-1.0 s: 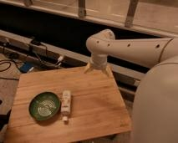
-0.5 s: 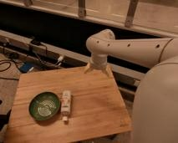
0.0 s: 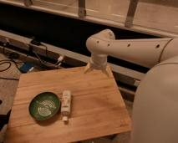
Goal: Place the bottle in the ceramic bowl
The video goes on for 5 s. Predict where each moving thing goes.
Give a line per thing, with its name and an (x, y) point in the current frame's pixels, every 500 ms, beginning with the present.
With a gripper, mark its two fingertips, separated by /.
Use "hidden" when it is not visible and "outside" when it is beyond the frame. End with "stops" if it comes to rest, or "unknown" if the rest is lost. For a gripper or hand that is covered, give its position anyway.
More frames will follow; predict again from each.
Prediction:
robot's right gripper: (87, 74)/(107, 76) (87, 74)/(107, 76) (87, 74)/(107, 76) (79, 72)/(99, 74) (71, 81)/(90, 82) (71, 81)/(90, 82) (69, 88)/(87, 87) (64, 94)/(83, 92) (62, 97)/(80, 94) (61, 97)/(80, 94) (63, 96)/(81, 95)

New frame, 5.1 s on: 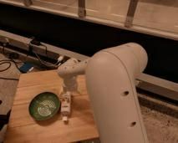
small plastic bottle with white cap: (66, 105) (66, 105) (66, 105) (66, 105) (66, 105) (67, 105) (70, 102) (66, 98) (57, 97) (50, 102) (43, 106)
robot's right gripper: (62, 97)/(80, 95) (58, 100)/(75, 97) (60, 98)/(77, 96) (61, 95)/(79, 94) (61, 96)/(78, 94) (62, 99)/(74, 98) (69, 97)/(71, 97) (71, 88)/(72, 88) (55, 89)/(56, 88) (40, 99)/(42, 98) (36, 101)/(46, 95)

